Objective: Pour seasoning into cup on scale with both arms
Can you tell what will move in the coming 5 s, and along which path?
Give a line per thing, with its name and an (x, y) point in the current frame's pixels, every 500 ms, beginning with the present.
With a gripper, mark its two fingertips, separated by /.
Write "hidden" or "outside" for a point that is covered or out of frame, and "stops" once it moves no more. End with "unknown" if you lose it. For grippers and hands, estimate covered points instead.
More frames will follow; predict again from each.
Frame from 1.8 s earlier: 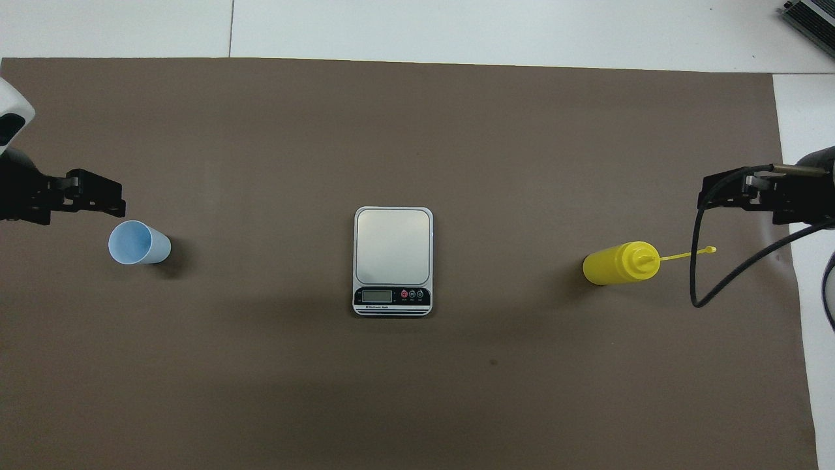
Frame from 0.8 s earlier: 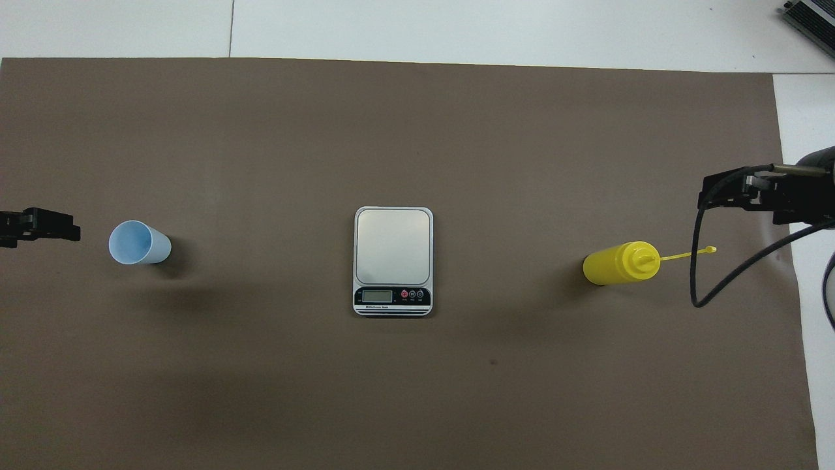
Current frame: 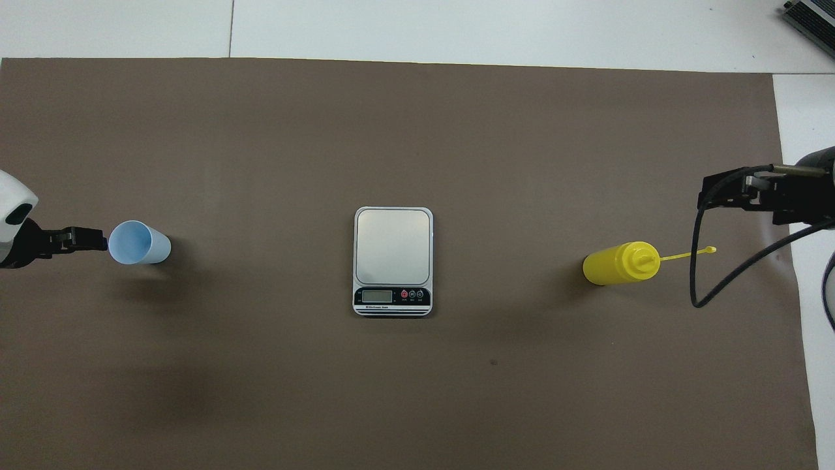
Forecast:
blue cup: (138, 243) (138, 243) (138, 243) (138, 243) (138, 243) (138, 243) (149, 240) (167, 234) (205, 227) (228, 223) (275, 219)
robot's left gripper: (98, 242)/(45, 251) (108, 246)/(57, 254) (117, 244)/(67, 252) (123, 245)/(75, 252) (133, 244)/(99, 250) (126, 246)/(113, 248) (122, 246)/(118, 247) (144, 236)/(141, 237) (183, 230)/(181, 231) (200, 228)/(198, 229) (260, 223)/(259, 223)

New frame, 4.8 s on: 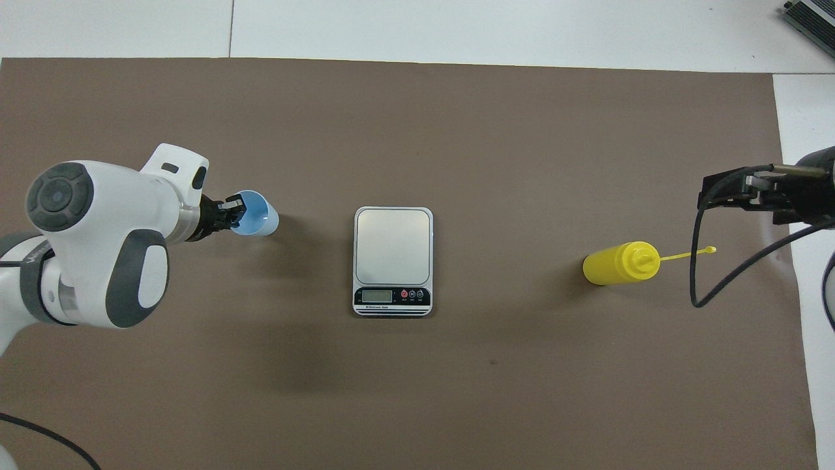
blue cup: (253, 214) (315, 229) (352, 234) (373, 238) (381, 238) stops
robot's left gripper: (231, 220)/(229, 220) (304, 238)/(302, 239) (339, 245)/(338, 246) (355, 246)/(353, 247) (364, 246)/(362, 247) (365, 247)/(361, 249) (374, 238)/(352, 252) (362, 222)/(334, 239) (283, 194)/(251, 211) (146, 194)/(106, 205) (101, 220)/(56, 227)
robot's right gripper: (777, 214)/(705, 200) (777, 214)/(705, 200) (777, 214)/(705, 200) (777, 214)/(705, 200) (777, 214)/(705, 200) (777, 214)/(705, 200) (777, 214)/(705, 200) (777, 214)/(705, 201) (778, 218)/(706, 204) (767, 226)/(698, 216) (737, 252)/(682, 254)

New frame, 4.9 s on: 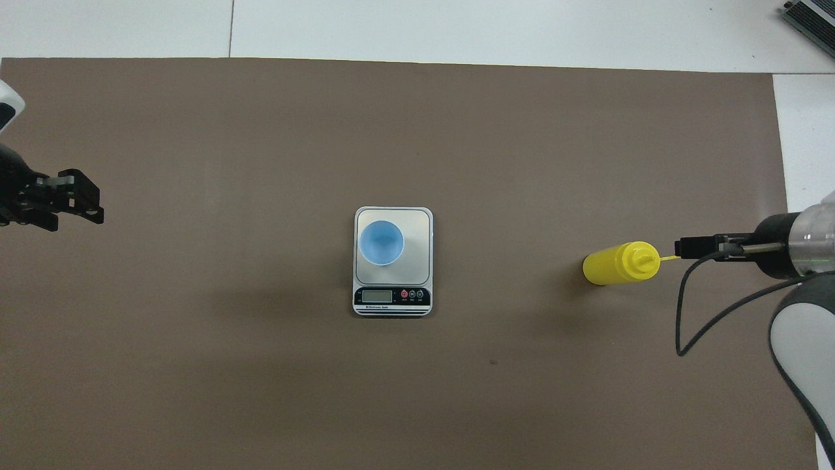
yellow squeeze bottle: (621, 264) (621, 264) (621, 264) (621, 264) (621, 264) (621, 264) (620, 262) (619, 258) (617, 245) (601, 214) (562, 189)
robot's left gripper: (95, 213)/(51, 221) (114, 229)/(61, 237) (123, 233)/(61, 241) (120, 235)/(53, 243) (113, 237)/(41, 245) (107, 240)/(34, 248) (128, 242)/(55, 246) (124, 242)/(51, 247) (124, 243)/(51, 245) (123, 243)/(50, 245) (114, 242)/(42, 246)
robot's right gripper: (738, 246)/(680, 246) (726, 265)/(681, 277) (706, 259)/(672, 284) (679, 251)/(653, 283) (648, 253)/(629, 291) (633, 242)/(613, 281) (612, 243)/(593, 280) (607, 239)/(592, 270) (604, 230)/(594, 250) (585, 200)/(575, 221) (549, 186)/(536, 208)

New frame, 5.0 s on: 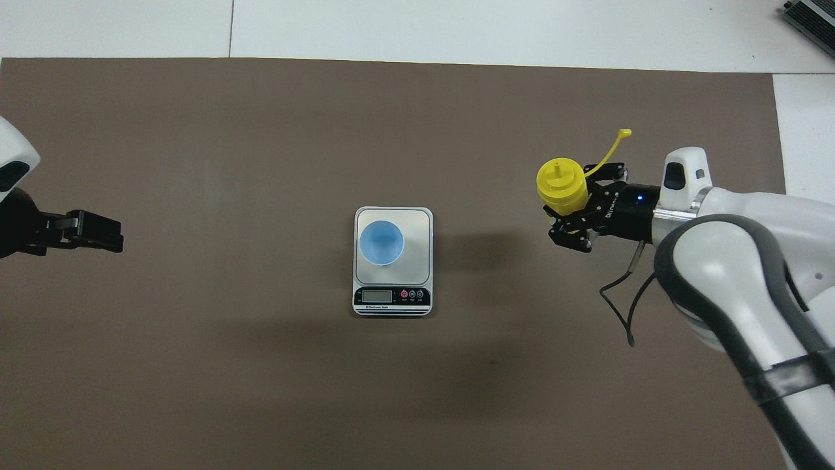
yellow squeeze bottle: (564, 189) (518, 192) (491, 192) (484, 201) (468, 210) (466, 209) (461, 217) (458, 221) (459, 221) (461, 222) (491, 213)
robot's right gripper: (551, 186)/(539, 208) (519, 184)/(506, 207) (505, 179)/(496, 202) (484, 183)/(479, 205) (467, 189)/(468, 211) (466, 187)/(469, 208) (459, 198)/(464, 217) (460, 200)/(465, 219) (460, 197)/(465, 217) (462, 201)/(463, 222) (494, 190)/(488, 213)

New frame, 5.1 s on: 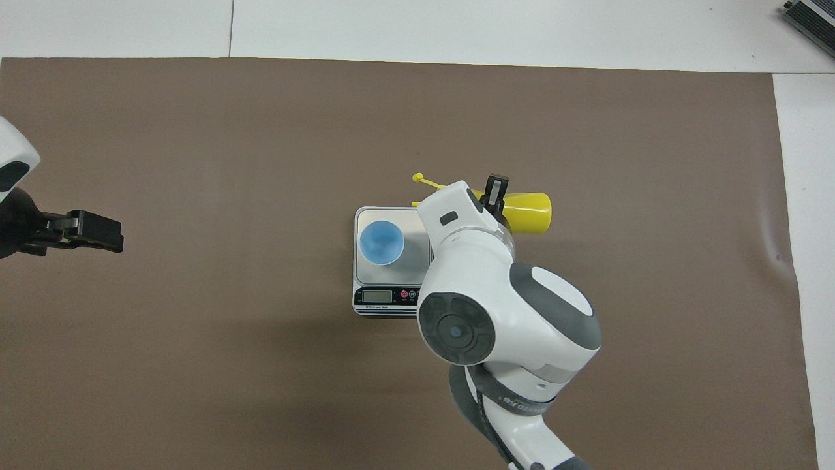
yellow squeeze bottle: (494, 211) (501, 184) (542, 173) (578, 184) (595, 205) (602, 219) (610, 223) stops
robot's right gripper: (497, 187)/(490, 210) (518, 171)/(505, 193) (546, 166)/(534, 187) (571, 178)/(559, 198) (587, 199)/(575, 217) (589, 204)/(576, 224) (615, 195)/(589, 233) (639, 211)/(612, 248) (677, 227)/(654, 266) (749, 213)/(720, 256) (783, 208)/(743, 244)

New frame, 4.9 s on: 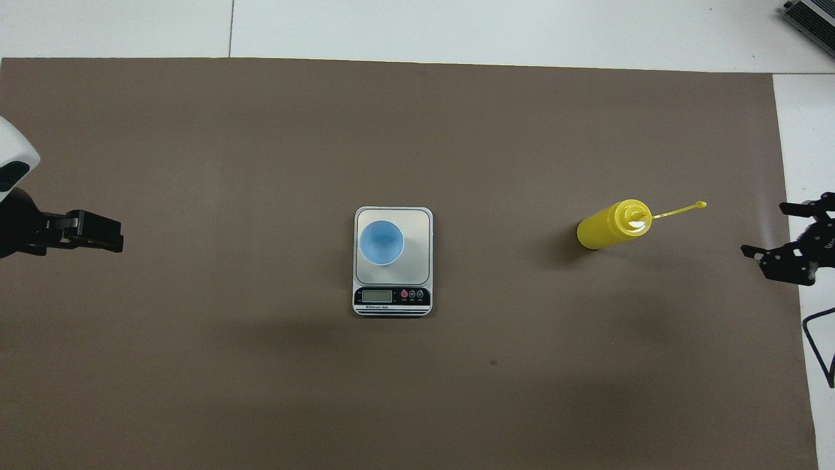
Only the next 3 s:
robot's right gripper: (784, 207)/(747, 247) (778, 206)/(726, 233) (759, 208)/(691, 214) (775, 207)/(702, 204) (788, 209)/(713, 204) (784, 210)/(710, 204) (782, 211)/(707, 206)

